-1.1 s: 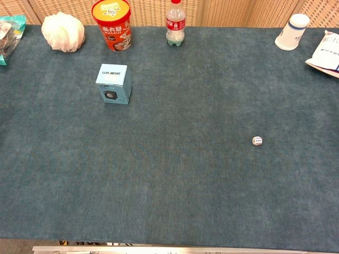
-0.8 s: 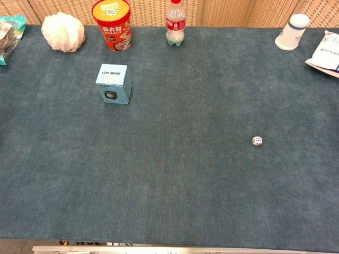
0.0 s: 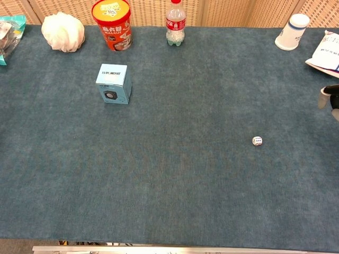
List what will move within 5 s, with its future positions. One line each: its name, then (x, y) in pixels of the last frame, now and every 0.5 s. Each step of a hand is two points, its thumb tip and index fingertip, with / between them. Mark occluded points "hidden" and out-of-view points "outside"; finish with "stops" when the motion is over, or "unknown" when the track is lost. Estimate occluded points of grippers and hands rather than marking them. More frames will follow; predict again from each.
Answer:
small white die: (257, 141) (257, 141) (257, 141) (257, 141) (257, 141) (257, 141) (255, 142) (252, 144) (250, 146) stops
five-fingered robot hand: (334, 111)/(321, 107) (313, 111)/(301, 122) (298, 123)/(291, 134) (285, 129)/(279, 139) (276, 129)/(271, 139) (272, 129)/(266, 139) (266, 130)/(262, 140) (262, 132)/(257, 142) stops

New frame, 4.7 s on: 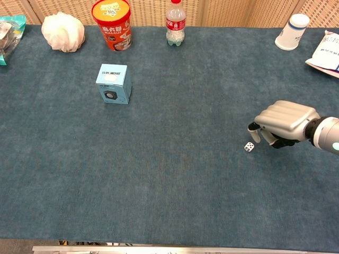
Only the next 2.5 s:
small white die: (249, 147) (249, 148) (246, 149) (243, 153) stops
five-fingered robot hand: (263, 131)/(258, 141) (259, 134)/(254, 144) (256, 137)/(250, 146) (252, 140)/(246, 150) (260, 135)/(251, 144) (310, 96)/(294, 102)

